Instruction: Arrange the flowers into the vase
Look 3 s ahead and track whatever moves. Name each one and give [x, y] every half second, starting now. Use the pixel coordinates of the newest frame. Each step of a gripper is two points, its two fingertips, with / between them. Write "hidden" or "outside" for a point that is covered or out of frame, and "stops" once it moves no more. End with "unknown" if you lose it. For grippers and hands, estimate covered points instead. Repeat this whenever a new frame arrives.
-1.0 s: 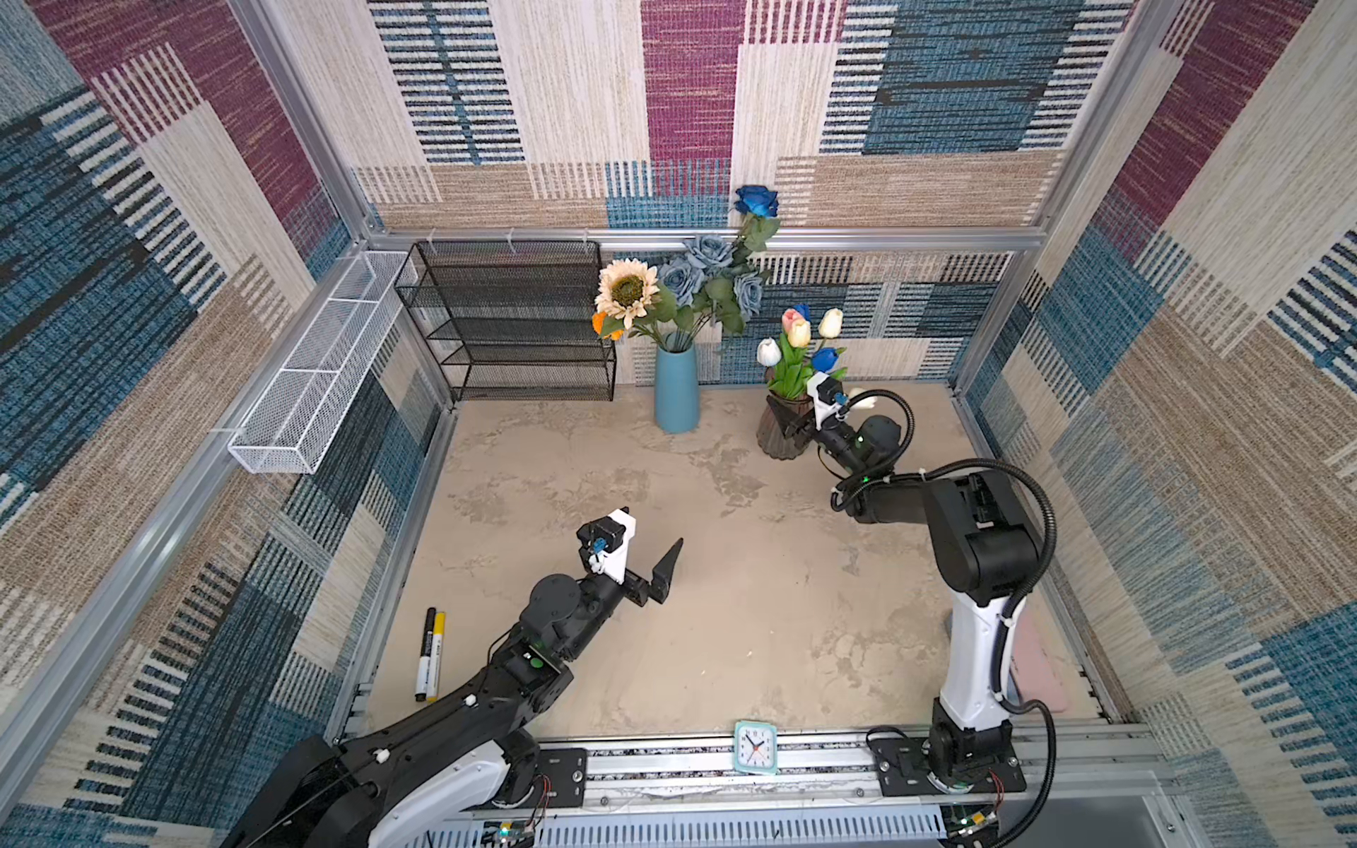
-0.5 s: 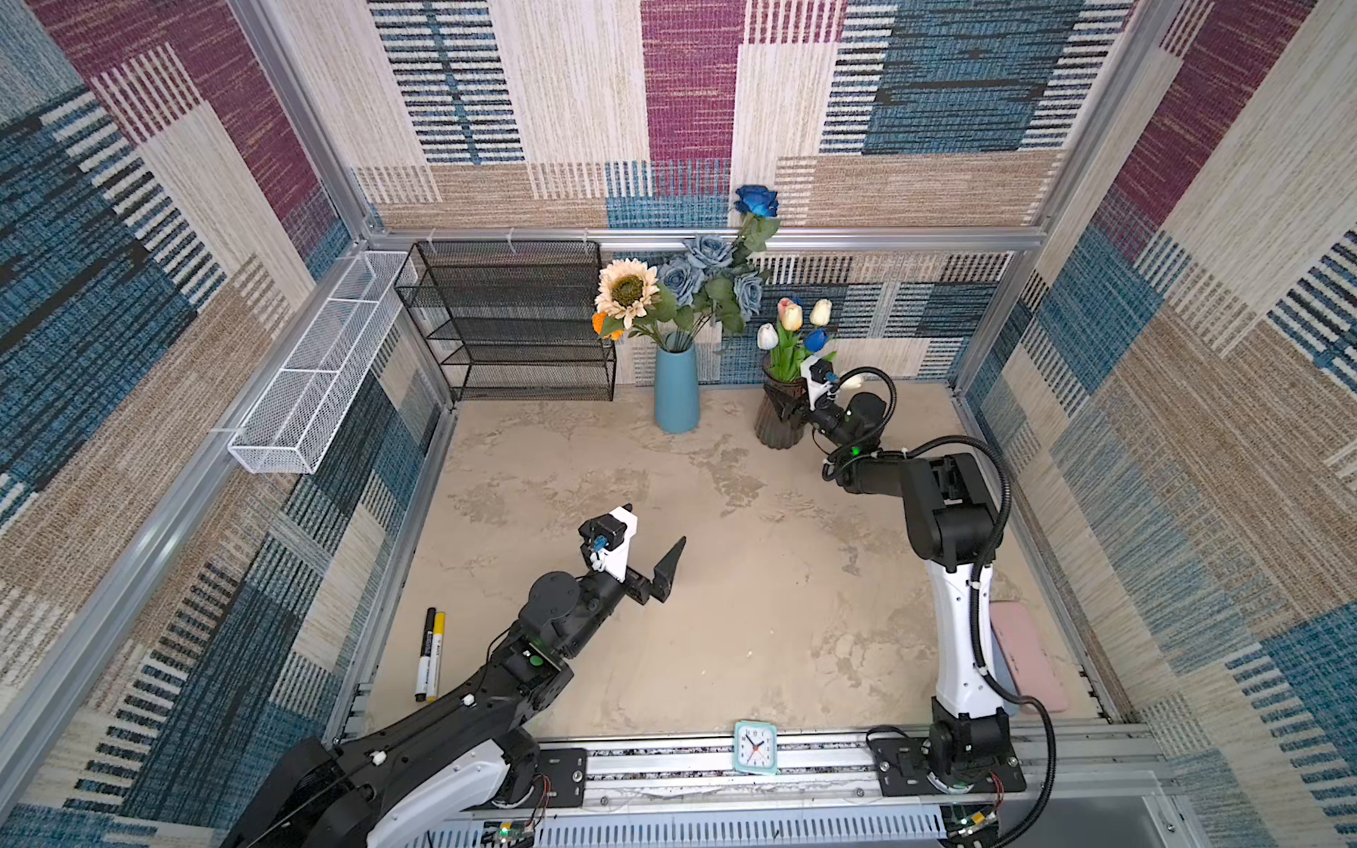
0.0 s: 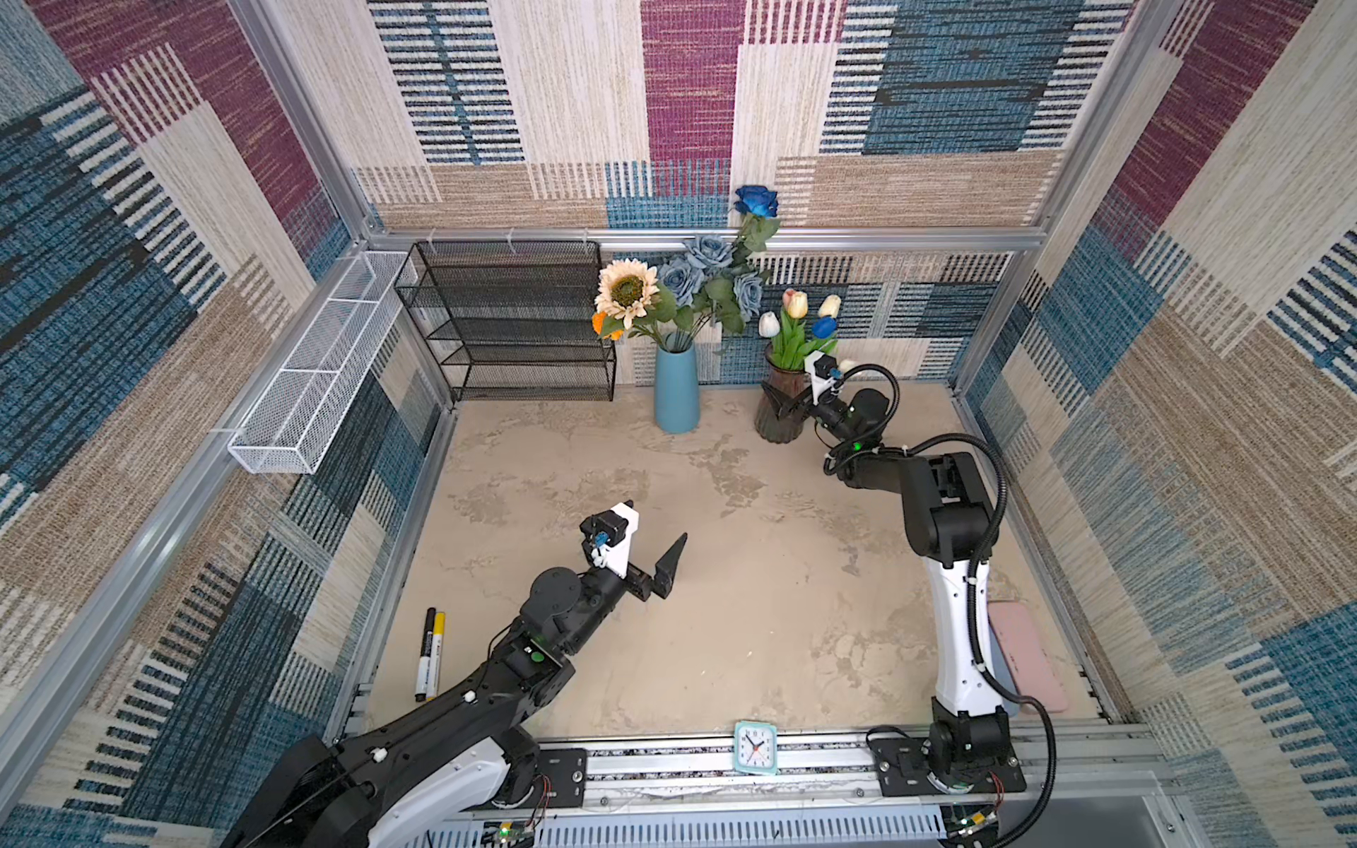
robot's left gripper: [632, 503]/[684, 535] [579, 478]/[637, 495] [479, 518]/[540, 507] [507, 538]/[560, 534] [506, 494]/[560, 493] [512, 508]/[565, 506] [521, 526]/[572, 527]
robot's right gripper: [765, 381]/[799, 354] [777, 411]/[814, 384] [834, 439]/[886, 420] [870, 505]/[929, 506] [879, 489]/[935, 490] [873, 490]/[928, 489] [872, 506]/[927, 504]

